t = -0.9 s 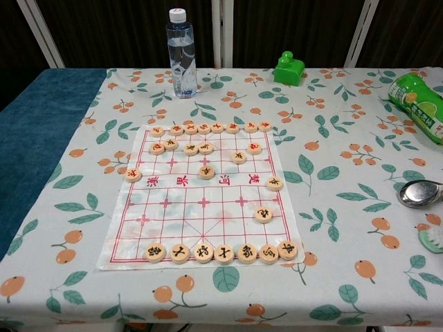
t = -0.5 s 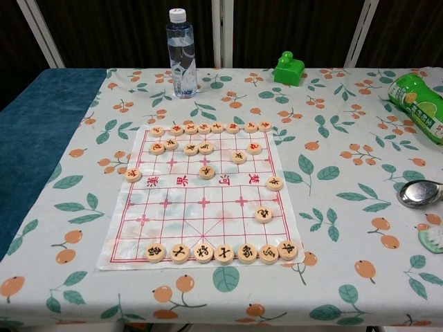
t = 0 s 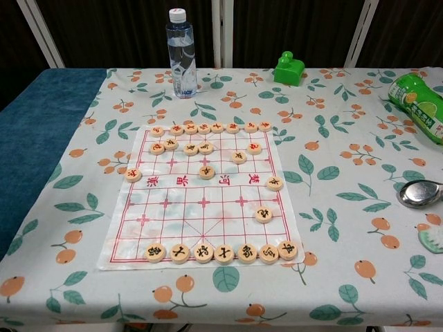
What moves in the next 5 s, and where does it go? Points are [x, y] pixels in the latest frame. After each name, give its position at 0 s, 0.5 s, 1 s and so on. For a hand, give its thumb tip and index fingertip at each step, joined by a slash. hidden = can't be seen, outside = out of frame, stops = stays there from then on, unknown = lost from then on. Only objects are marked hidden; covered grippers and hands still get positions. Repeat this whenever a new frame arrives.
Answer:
round wooden xiangqi piece with black elephant character: [155, 252] [155, 252] [155, 252] [155, 252] [155, 252] [155, 252] [155, 252] [155, 247] [168, 216] [192, 211] [207, 215]
silver and black five-fingered robot hand: outside [32, 272]/[92, 193] [101, 269]/[143, 212] [136, 262]/[164, 223] [145, 264]/[167, 232] [150, 265]/[167, 240] [153, 265]/[164, 244] [153, 259]/[165, 240] [166, 228]/[177, 210] [190, 223]/[201, 205] [205, 225]/[215, 209]

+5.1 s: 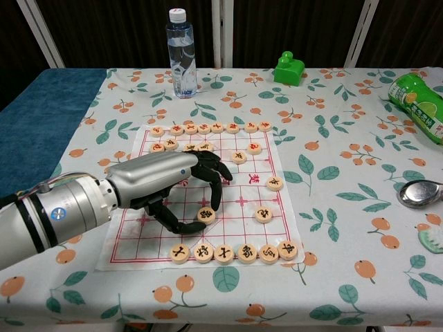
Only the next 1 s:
silver and black five-fingered robot hand: [204, 226]/[215, 210] [202, 223]/[225, 196] [111, 160]/[135, 116]

